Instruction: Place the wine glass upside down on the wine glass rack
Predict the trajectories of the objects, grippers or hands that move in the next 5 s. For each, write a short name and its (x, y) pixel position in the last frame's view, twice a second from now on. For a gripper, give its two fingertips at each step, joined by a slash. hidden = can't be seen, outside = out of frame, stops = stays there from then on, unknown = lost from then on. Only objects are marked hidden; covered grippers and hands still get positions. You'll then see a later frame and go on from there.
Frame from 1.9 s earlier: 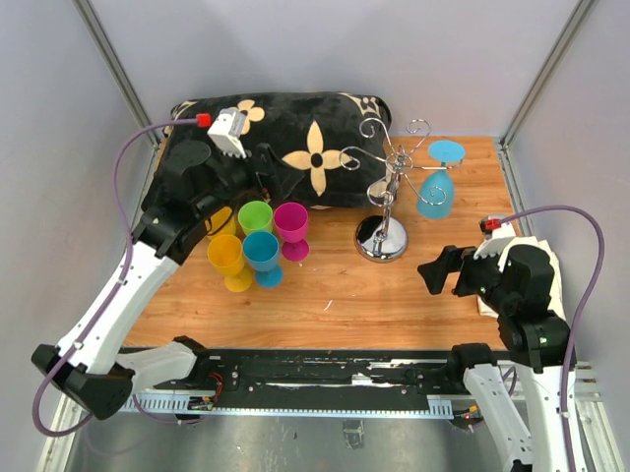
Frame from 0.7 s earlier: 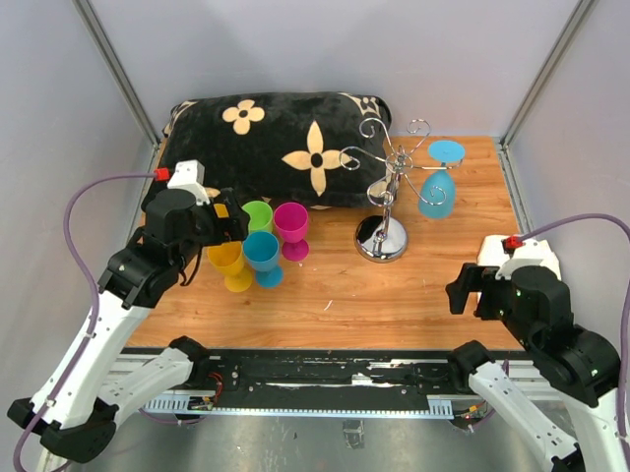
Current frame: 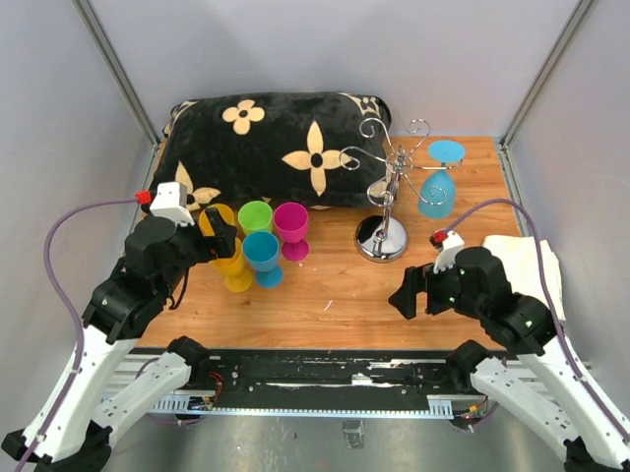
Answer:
robot's left gripper: (196, 230)/(234, 226) (192, 237)/(230, 234) (191, 239)/(228, 236) (196, 238)/(233, 236) (194, 237)/(230, 234) (193, 237)/(230, 234) (191, 237)/(228, 233) (189, 238)/(226, 233) (186, 237)/(223, 232) stops
robot's right gripper: (390, 298)/(421, 288) (335, 324)/(364, 301) (287, 330)/(312, 300) (271, 308)/(294, 280) (266, 305)/(286, 277) (261, 285)/(282, 258) (254, 273)/(275, 248) (250, 273)/(269, 249) (253, 269)/(266, 251) (262, 272)/(275, 253) (268, 276)/(279, 259)

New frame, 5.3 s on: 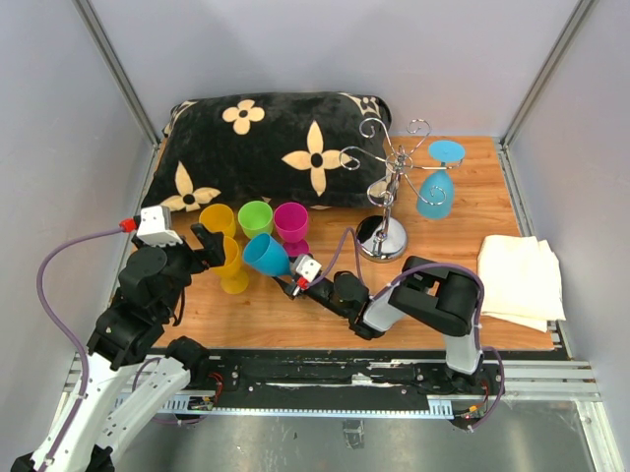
blue wine glass: (271, 259) (274, 256) (283, 246) (293, 236) (307, 233) (324, 231) (331, 230) (331, 230) (331, 229) (332, 228) (319, 234)
robot's left gripper: (182, 238)/(220, 231) (181, 238)/(218, 231) (179, 233)/(216, 228) (200, 228)/(233, 226) (238, 236)/(260, 234) (275, 240)/(285, 238) (292, 242)/(297, 239) (315, 247)/(317, 245) (315, 238)/(315, 238) (294, 216)/(294, 216) (281, 208)/(281, 208)
robot's right gripper: (270, 275)/(281, 258) (274, 273)/(283, 257) (281, 261)/(287, 250) (288, 252)/(292, 245) (297, 249)/(300, 244) (311, 242)/(314, 236) (316, 240)/(319, 235) (314, 242)/(317, 237) (316, 246)/(322, 235) (323, 274)/(346, 236) (334, 296)/(360, 271)

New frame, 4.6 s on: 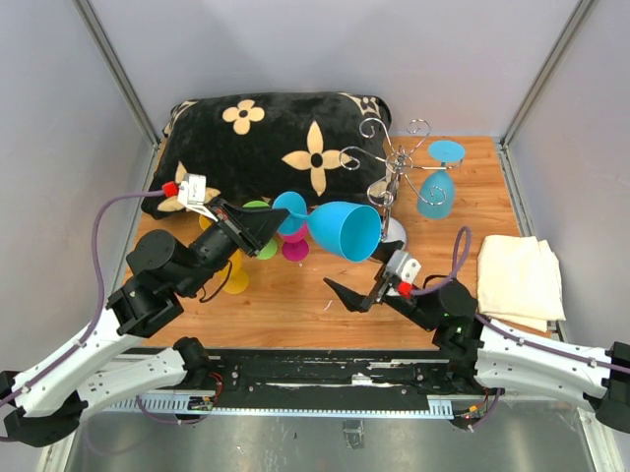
blue wine glass: (333, 227) (315, 236) (297, 245) (312, 256) (330, 269) (340, 275) (346, 277) (347, 277) (347, 277) (348, 283) (348, 285)
robot's left gripper: (288, 208)/(288, 208) (276, 209)/(276, 209) (257, 213)/(257, 213) (285, 227)/(285, 227) (315, 232)/(315, 232) (334, 239)/(334, 239) (339, 242)/(339, 242) (342, 243)/(342, 243) (341, 242)/(341, 242) (343, 249)/(343, 249) (343, 251)/(343, 251)
robot's right gripper: (325, 277)/(348, 241) (339, 302)/(367, 282) (367, 313)/(395, 296) (378, 293)/(407, 270) (342, 283)/(364, 261) (324, 290)/(347, 268) (329, 283)/(347, 267) (329, 282)/(347, 266) (330, 280)/(348, 264) (329, 274)/(347, 259) (335, 264)/(338, 261)

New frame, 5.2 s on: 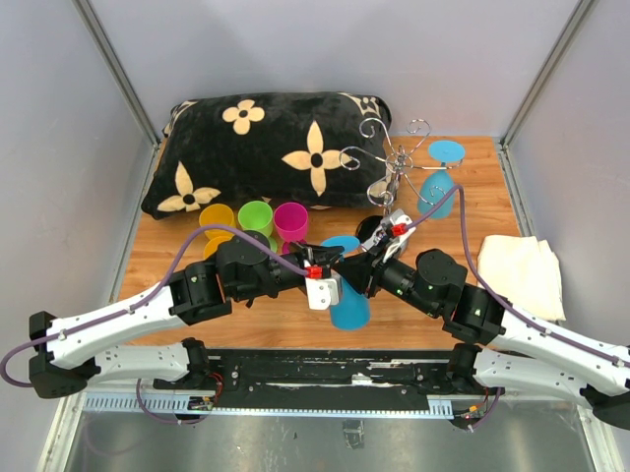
blue wine glass: (348, 285) (362, 288) (379, 286) (399, 279) (416, 270) (436, 260) (442, 255) (454, 259) (455, 250) (449, 234) (446, 226)
robot's left gripper: (342, 250)/(342, 250) (330, 221)/(340, 255) (318, 182)/(347, 214) (322, 154)/(352, 173) (331, 144)/(350, 153) (338, 151)/(349, 156) stops
robot's right gripper: (334, 264)/(338, 261) (344, 264)/(347, 262) (380, 268)/(383, 266) (400, 266)/(404, 263) (396, 262)/(400, 259) (430, 252)/(434, 248) (419, 247)/(424, 244) (444, 237)/(448, 235) (464, 228)/(469, 227) (446, 219)/(451, 217) (440, 209)/(445, 207)

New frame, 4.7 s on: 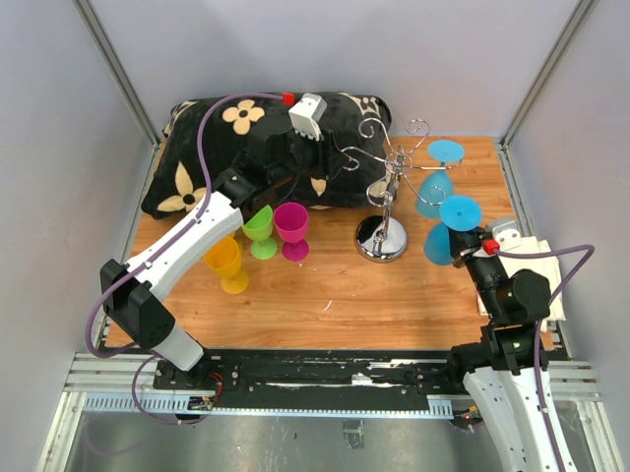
blue wine glass: (451, 231) (444, 223) (441, 217) (434, 215) (429, 213) (426, 213) (423, 214) (416, 215) (409, 218) (409, 221) (411, 224)
light blue wine glass: (439, 182) (438, 180) (437, 180) (439, 183) (441, 187) (443, 190) (445, 194) (446, 201) (446, 208) (445, 212) (445, 215)
robot's right gripper: (448, 216)/(453, 215) (435, 205)/(440, 203) (438, 202)/(442, 200) (425, 205)/(427, 201) (421, 204)/(423, 200) (416, 199)/(418, 196) (416, 204)/(419, 200) (408, 204)/(410, 201) (401, 210)/(404, 206) (399, 220)/(401, 214) (402, 219)/(404, 215)

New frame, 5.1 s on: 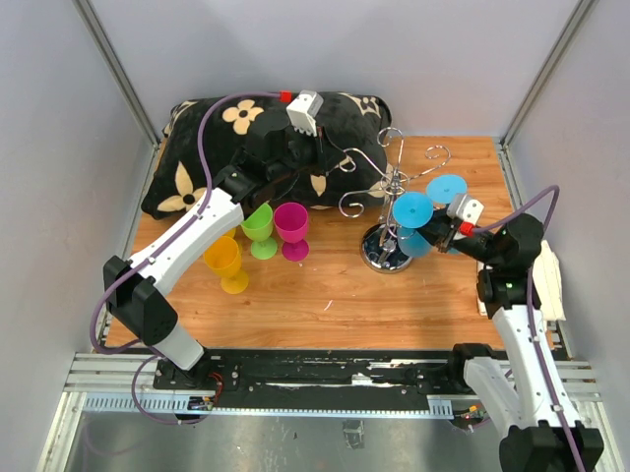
blue wine glass: (413, 224) (431, 233) (448, 243) (461, 253) (474, 264) (464, 274) (451, 284) (437, 294) (430, 302) (429, 303) (441, 301)
robot's left gripper: (343, 155)/(345, 155) (346, 152)/(347, 152) (349, 150)/(351, 150) (353, 147)/(354, 147) (350, 150)/(360, 152) (334, 135)/(358, 139) (304, 149)/(333, 175) (372, 222)/(387, 263) (407, 241)/(414, 262) (420, 256)/(422, 269) (426, 269)/(426, 269)
robot's right gripper: (404, 218)/(406, 215) (419, 224)/(421, 221) (440, 227)/(443, 225) (474, 242)/(479, 241) (477, 247)/(482, 246) (484, 246)/(488, 246) (451, 259)/(455, 256) (429, 274)/(432, 271) (422, 280)/(424, 277) stops

